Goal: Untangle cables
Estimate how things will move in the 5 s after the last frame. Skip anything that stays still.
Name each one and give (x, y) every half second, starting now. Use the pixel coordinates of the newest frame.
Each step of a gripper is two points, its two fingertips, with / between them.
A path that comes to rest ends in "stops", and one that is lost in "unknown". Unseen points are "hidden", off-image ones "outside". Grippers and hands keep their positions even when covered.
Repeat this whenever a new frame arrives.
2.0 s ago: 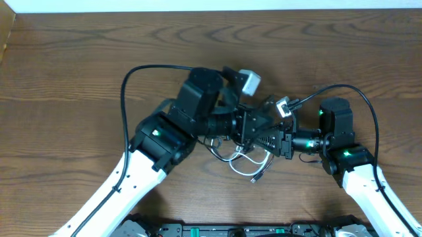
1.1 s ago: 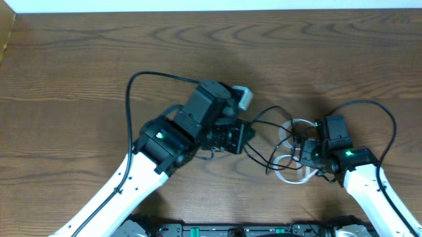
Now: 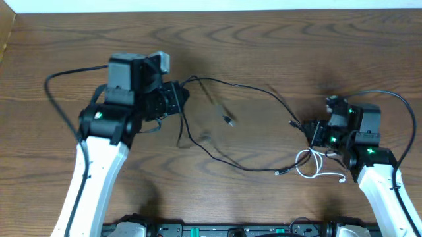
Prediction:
white cable: (318, 163) (317, 159) (317, 155) (317, 155) (317, 155) (313, 153) (291, 117) (286, 107) (280, 96) (281, 98) (282, 99)
black cable: (237, 105) (244, 115) (251, 125) (251, 125) (251, 125) (251, 125) (239, 121) stops
black cable: (248, 128) (256, 131) (264, 133) (264, 133) (264, 133) (264, 133) (255, 115) (252, 112) stops
robot's left gripper: (187, 93)/(188, 93) (210, 109)/(229, 108) (226, 127)/(247, 130) (213, 133)/(236, 137) (212, 134)/(235, 138) (212, 134)/(235, 138) (213, 135)/(236, 138) (248, 122)/(267, 127) (253, 123)/(271, 129) (266, 103)/(283, 107) (254, 101)/(273, 101)
robot's right gripper: (302, 123)/(305, 124) (290, 132)/(300, 134) (306, 141)/(322, 146) (315, 152)/(334, 157) (311, 160)/(322, 162) (310, 153)/(310, 153) (284, 97)/(284, 97) (285, 77)/(285, 77) (292, 80)/(292, 80) (292, 87)/(292, 87) (287, 88)/(287, 88)

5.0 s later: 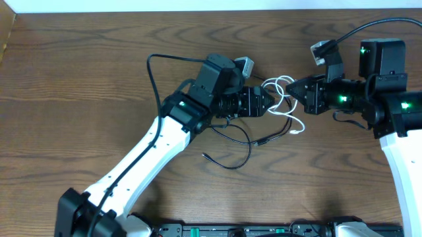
white cable: (282, 99) (279, 106) (249, 116) (257, 111) (254, 120) (254, 127) (255, 124) (256, 123) (255, 132) (254, 141) (254, 145)
robot's left gripper: (254, 101)/(273, 101) (248, 111)/(249, 111) (217, 112)/(218, 112) (246, 96)/(247, 96) (247, 100)/(248, 101) (250, 105)/(251, 105) (253, 110)/(254, 111) (252, 112)/(253, 112) (252, 112)/(253, 112) (248, 110)/(249, 110) (228, 113)/(230, 114)
robot's right gripper: (287, 88)/(287, 88) (298, 95)/(298, 95) (336, 102)/(336, 102) (299, 105)/(310, 103) (268, 116)/(279, 105) (252, 113)/(262, 97) (255, 102)/(257, 99) (253, 101)/(258, 94) (256, 97)/(256, 97) (268, 112)/(275, 104) (273, 133)/(281, 125)

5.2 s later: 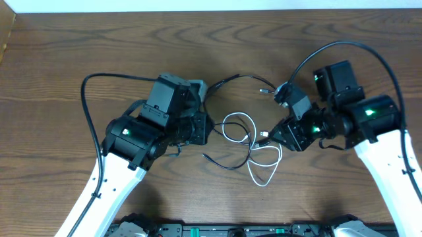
white cable: (255, 147) (255, 147) (255, 147) (257, 139) (294, 97) (362, 69) (399, 100) (414, 102) hidden (398, 123) (398, 123)
robot's left gripper: (203, 124)/(211, 125) (189, 123)/(204, 124) (188, 123)/(204, 124) (188, 123)/(204, 124) (187, 124)/(203, 125) (187, 126)/(203, 127) (187, 126)/(203, 127) (187, 126)/(203, 127) (187, 126)/(203, 127) (181, 127)/(198, 128) (136, 129)/(156, 123)
robot's right gripper: (270, 137)/(281, 129) (265, 149)/(278, 138) (265, 151)/(276, 140) (271, 147)/(271, 147) (299, 91)/(299, 91) (396, 62)/(396, 62) outside outside (343, 90)/(358, 95) (291, 111)/(306, 110) (244, 114)/(260, 100)

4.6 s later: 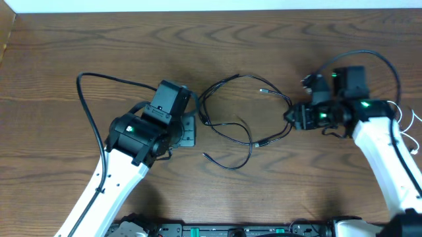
black cable: (240, 119) (239, 111) (239, 103) (296, 62) (322, 82) (347, 102) (363, 120) (363, 120) (365, 118) stops
black cable: (250, 110) (250, 110) (250, 110) (262, 111) (266, 106) (269, 103) (269, 103) (280, 99) (332, 78) (384, 58) (398, 116)
robot's left gripper: (172, 128)/(190, 128) (134, 130)/(153, 123) (136, 133)/(155, 126) (136, 133)/(155, 126) (136, 133)/(155, 126) (138, 133)/(157, 126) stops
robot's right gripper: (284, 116)/(300, 114) (235, 122)/(250, 106) (233, 103)/(233, 103) (370, 20)/(370, 20) (418, 60)/(418, 60) outside (342, 74)/(357, 82) (271, 95)/(285, 89) (298, 53)/(298, 53) outside outside

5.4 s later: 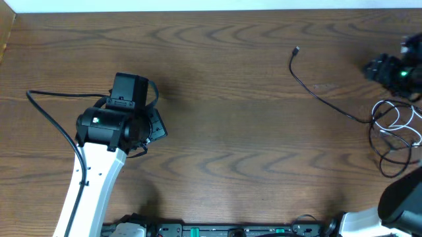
black cable: (367, 117) (367, 117) (367, 117) (372, 119) (390, 129) (397, 133) stops
robot's left gripper: (140, 134)/(158, 126) (140, 134)/(158, 126) (140, 135)/(159, 127) (140, 139)/(159, 131) (140, 139)/(159, 131) (140, 139)/(159, 131) (147, 122)/(165, 115) (162, 109)/(194, 111) (149, 152)/(183, 149) (152, 152)/(187, 154) (123, 153)/(161, 150)
robot's right gripper: (360, 67)/(380, 79) (296, 92)/(318, 94) (283, 71)/(303, 63) (294, 74)/(294, 74) outside outside (357, 64)/(387, 80) (313, 77)/(348, 75) (305, 116)/(339, 118) (300, 123)/(335, 121) (315, 155)/(354, 152)

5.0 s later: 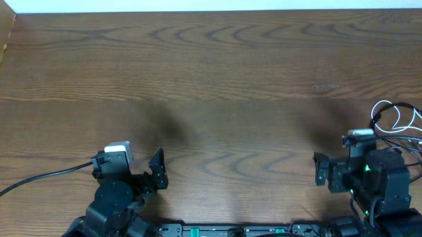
robot's right gripper: (315, 155)/(354, 152) (316, 164)/(354, 162) (319, 165)/(358, 163) (327, 171)/(368, 170) (330, 147)/(371, 146) (319, 126)/(357, 124) (309, 133)/(344, 131) stops

